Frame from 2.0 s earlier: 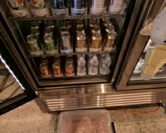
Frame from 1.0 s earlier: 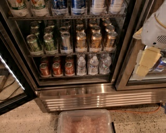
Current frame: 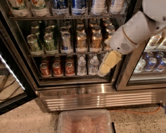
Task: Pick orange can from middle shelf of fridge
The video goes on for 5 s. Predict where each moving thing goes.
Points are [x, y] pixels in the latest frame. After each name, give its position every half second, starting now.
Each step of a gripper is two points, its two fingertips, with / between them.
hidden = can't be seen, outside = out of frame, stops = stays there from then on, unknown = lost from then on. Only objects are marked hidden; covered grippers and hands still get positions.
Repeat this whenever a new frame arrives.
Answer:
robot gripper with yellow fingers: [101, 75]/[105, 42] [107, 81]/[111, 44] [106, 80]/[112, 44] [100, 76]/[109, 42] [94, 72]/[107, 41] [93, 69]/[108, 38] [87, 69]/[101, 41] [83, 71]/[95, 45] [81, 68]/[90, 49] [80, 65]/[86, 51] [77, 66]/[86, 46]

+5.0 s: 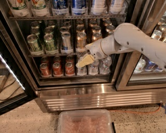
orange can: [81, 42] [81, 41] [81, 41] [81, 41] [80, 41] [79, 40] [79, 40] [78, 40] stops
robot gripper with yellow fingers: [77, 66]/[86, 46] [78, 62]/[86, 44] [78, 60]/[87, 43] [77, 57]/[86, 40] [74, 54]/[84, 37] [72, 51]/[82, 35] [73, 47]/[80, 37] [73, 46]/[80, 37] [73, 45]/[80, 37] [73, 44]/[80, 36] [73, 43]/[79, 34]

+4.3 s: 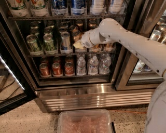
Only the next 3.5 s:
orange can: [78, 40] [78, 39] [78, 38] [78, 38] [80, 39] [81, 40] [82, 41] [83, 38]
robot gripper with yellow fingers: [74, 45]/[80, 37] [73, 44]/[79, 35] [72, 43]/[78, 32] [72, 42]/[78, 31] [74, 43]/[80, 33] [75, 44]/[81, 34] [75, 44]/[82, 34] [77, 41]/[83, 31]

